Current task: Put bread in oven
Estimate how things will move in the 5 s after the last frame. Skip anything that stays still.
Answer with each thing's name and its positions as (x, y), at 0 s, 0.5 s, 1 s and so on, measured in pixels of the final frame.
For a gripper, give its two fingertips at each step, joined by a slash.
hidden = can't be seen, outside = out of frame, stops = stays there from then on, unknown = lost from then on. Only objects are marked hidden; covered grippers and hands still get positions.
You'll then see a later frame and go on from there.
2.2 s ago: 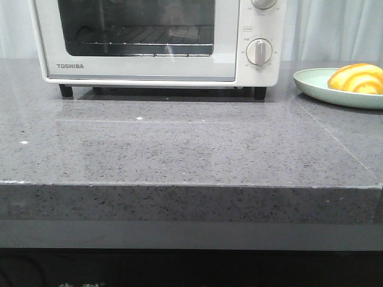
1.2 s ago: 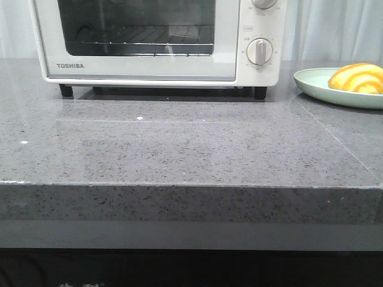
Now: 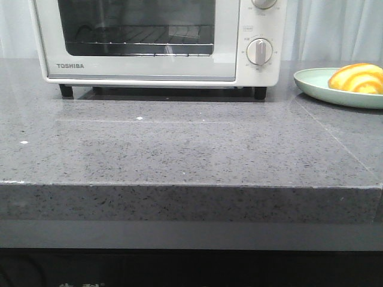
croissant bread: (358, 80) (358, 80) (358, 80) (358, 80) (358, 80) (358, 80) (358, 80) (358, 80) (358, 80) (358, 79) (363, 51)
oven door with glass window: (137, 35) (137, 35) (137, 35) (135, 48) (132, 70) (129, 92) (127, 100) stops
robot's right gripper: outside outside outside outside outside outside outside outside (348, 73)/outside (349, 90)/(377, 94) (369, 48)/outside

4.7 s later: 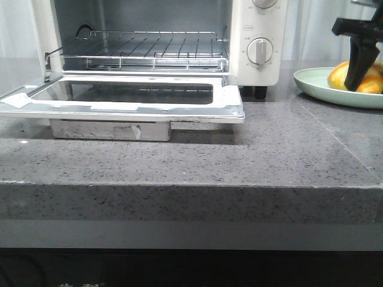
croissant bread: (357, 78) (367, 33) (311, 26) (223, 41) (182, 34) (150, 30) (154, 33) stops
robot's right gripper: (351, 86)/(379, 90) outside (355, 37)/outside (194, 48)/(230, 52) (138, 16)/(169, 16) (144, 39)/(170, 34) (143, 42)/(176, 34) (151, 17)/(197, 8) outside outside outside

